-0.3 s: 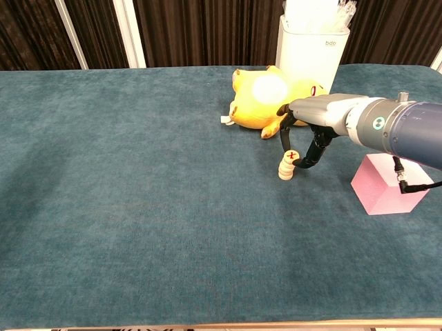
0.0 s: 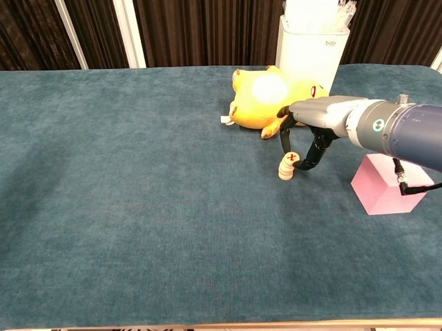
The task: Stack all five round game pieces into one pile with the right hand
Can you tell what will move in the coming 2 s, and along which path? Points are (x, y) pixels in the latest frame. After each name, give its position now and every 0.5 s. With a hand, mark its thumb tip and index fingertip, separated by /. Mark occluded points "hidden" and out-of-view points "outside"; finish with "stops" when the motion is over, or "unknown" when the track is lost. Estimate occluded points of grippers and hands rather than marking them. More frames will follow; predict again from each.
robot hand: (294, 165)/(287, 152) (294, 164)/(287, 152) (300, 155)/(287, 135) (305, 147)/(286, 121) outside

